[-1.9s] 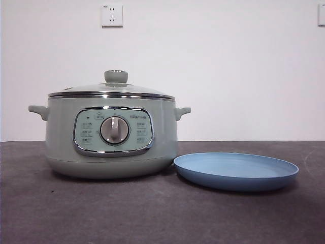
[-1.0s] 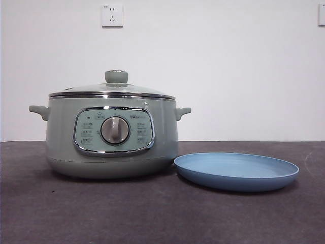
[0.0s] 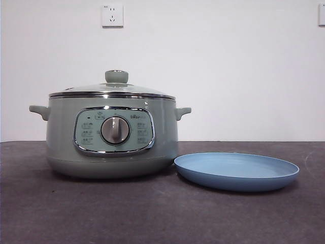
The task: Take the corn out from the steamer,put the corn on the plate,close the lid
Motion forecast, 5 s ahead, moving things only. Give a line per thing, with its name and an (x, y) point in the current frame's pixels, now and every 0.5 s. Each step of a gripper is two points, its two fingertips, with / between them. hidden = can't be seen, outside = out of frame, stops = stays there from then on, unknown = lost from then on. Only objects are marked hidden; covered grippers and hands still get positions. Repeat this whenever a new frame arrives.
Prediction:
glass lid with knob: (112, 89) (112, 89) (112, 89) (112, 89) (112, 89) (112, 89) (112, 89) (112, 89) (108, 86) (97, 62) (68, 8)
left gripper: outside outside outside (85, 24)/(114, 7) (103, 64)/(131, 54) (104, 83)/(136, 79) (108, 83)/(133, 83) (110, 82)/(132, 82) (106, 78)/(128, 78) (95, 51)/(119, 50) outside

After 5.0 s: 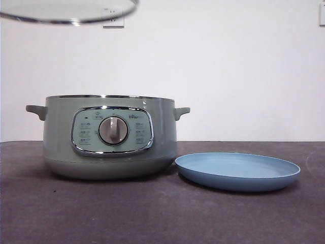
glass lid with knob: (67, 6) (51, 1) hidden hidden hidden hidden hidden hidden hidden hidden hidden
yellow corn cob: hidden hidden hidden hidden hidden hidden hidden hidden (179, 18) (218, 90) (229, 152)
right gripper: outside (259, 4)/(279, 15) (184, 15)/(216, 37) (124, 33)/(163, 57) (104, 95)/(145, 104) (96, 120)/(137, 124) (93, 136)/(127, 138) (108, 117)/(126, 116) (168, 21)/(185, 16) (206, 95)/(224, 87) (216, 155)/(234, 149)

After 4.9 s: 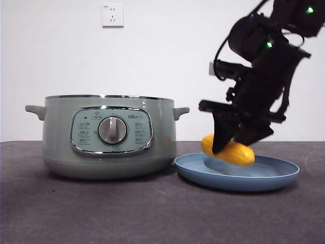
glass lid with knob: hidden hidden hidden (70, 14) (86, 38) (106, 73) (110, 85) (109, 88) stops
yellow corn cob: (228, 150) (234, 159) (236, 164) stops
left gripper: outside outside outside outside outside (104, 62)/(125, 60) (109, 76)/(130, 76) (109, 80)/(130, 80) (107, 71)/(132, 69) (90, 36)/(120, 26) outside
right gripper: (215, 153)/(233, 147) (219, 162)/(240, 157) (215, 139)/(246, 140) outside outside outside outside outside outside outside outside

